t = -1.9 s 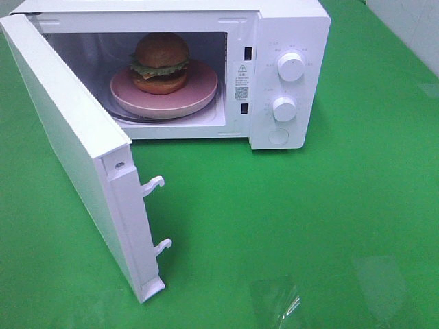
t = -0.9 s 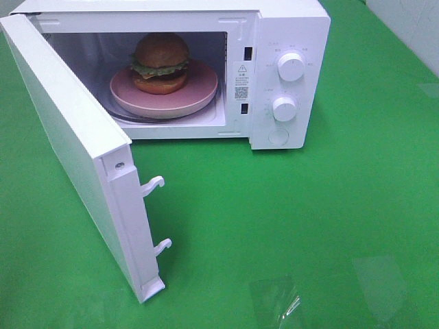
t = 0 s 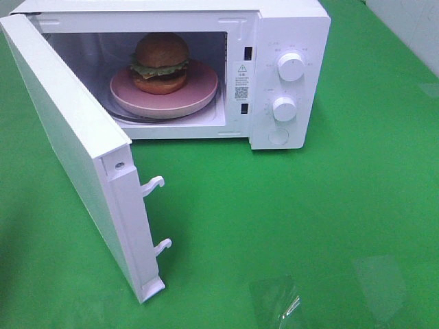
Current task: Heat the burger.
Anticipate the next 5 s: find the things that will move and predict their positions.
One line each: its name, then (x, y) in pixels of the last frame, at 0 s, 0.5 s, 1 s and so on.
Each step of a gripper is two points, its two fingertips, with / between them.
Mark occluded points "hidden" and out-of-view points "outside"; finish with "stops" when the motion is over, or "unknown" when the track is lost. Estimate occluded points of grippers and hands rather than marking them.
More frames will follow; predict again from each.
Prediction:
white microwave door: (78, 145) (78, 145) (78, 145) (98, 135) (117, 125) (125, 111) (133, 97) (139, 86) stops
left gripper: outside outside outside outside (96, 121)/(99, 126) (140, 102)/(143, 106) (184, 83)/(188, 86) (221, 67)/(225, 70) (231, 66)/(235, 68) (231, 96)/(236, 99) (188, 114)/(194, 117)

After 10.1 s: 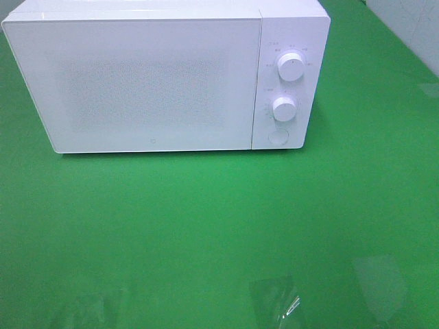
right gripper: outside outside (404, 29)/(434, 31) (372, 53)/(414, 55) (335, 82)/(380, 84) (298, 112)/(342, 115) (282, 111)/(326, 113) (273, 102)/(316, 104) (260, 104)/(305, 105) stops

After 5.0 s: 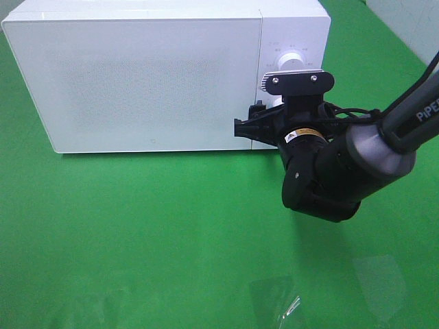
right gripper: (259, 105)/(304, 106) (266, 104)/(299, 110) (273, 102)/(295, 114) (280, 101)/(288, 118) (283, 99)/(282, 121) (283, 99)/(281, 121) (281, 100)/(281, 138) (277, 103)/(291, 132) (284, 92)/(317, 90) (324, 89)/(364, 88) outside

